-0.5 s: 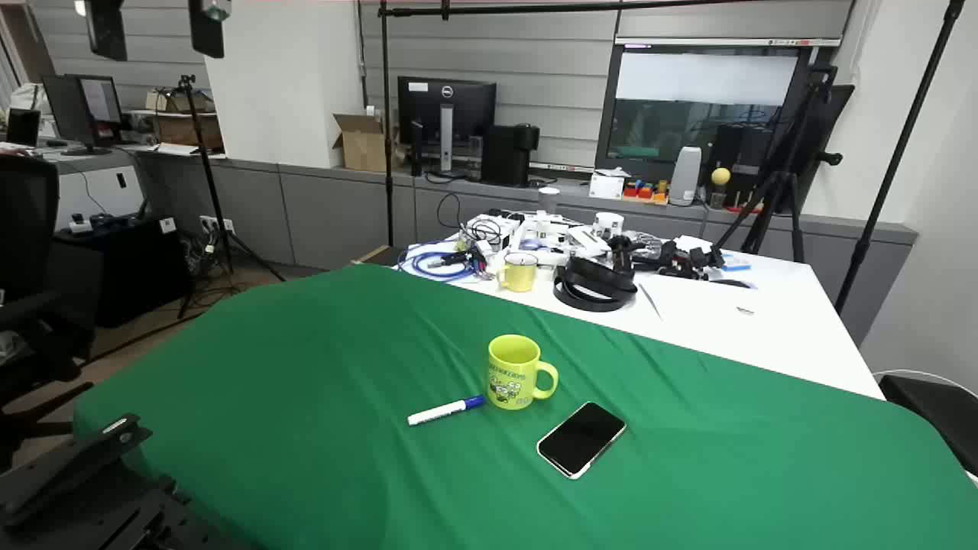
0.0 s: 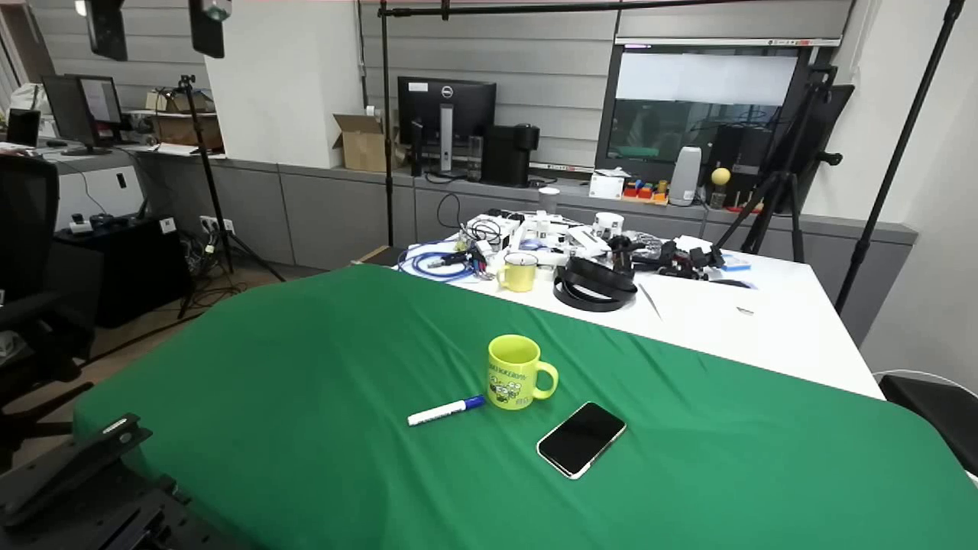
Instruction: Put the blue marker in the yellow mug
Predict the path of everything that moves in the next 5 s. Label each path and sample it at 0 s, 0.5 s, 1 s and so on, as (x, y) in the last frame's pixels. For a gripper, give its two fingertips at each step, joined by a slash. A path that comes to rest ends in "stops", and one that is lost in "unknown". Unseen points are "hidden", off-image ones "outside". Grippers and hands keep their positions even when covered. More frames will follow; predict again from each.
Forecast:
gripper: (209, 52)/(117, 53) (353, 78)/(283, 82) (470, 132)/(424, 127) (466, 165)/(433, 156) (467, 169)/(434, 160) (463, 252)/(440, 229) (434, 333)/(418, 304) (438, 335)/(422, 306) (435, 401)/(421, 366) (420, 435)/(409, 396) (431, 420)/(422, 383)

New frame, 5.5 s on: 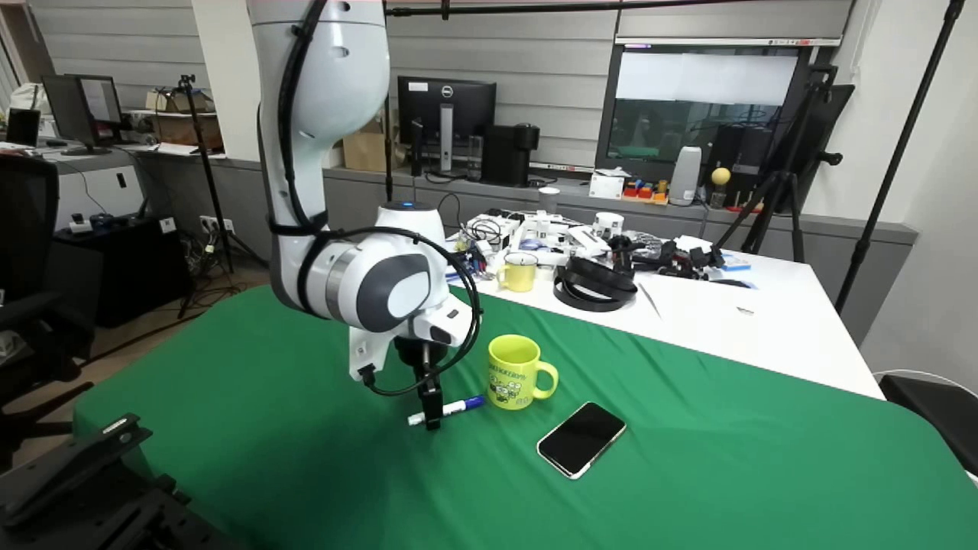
blue-capped white marker: (446, 409) (448, 402) (449, 402) (450, 402) (448, 380) (445, 352) (469, 322) (483, 310) (486, 324) (493, 333) (503, 351)
gripper: (434, 423)/(427, 393) (438, 412)/(435, 401) (441, 413)/(438, 401) (443, 409)/(441, 402) (440, 391)/(438, 385) (434, 356)/(433, 351) (465, 316)/(465, 312) (472, 308)/(474, 303) (477, 323)/(479, 318) (482, 333)/(484, 326) (472, 314)/(475, 293)

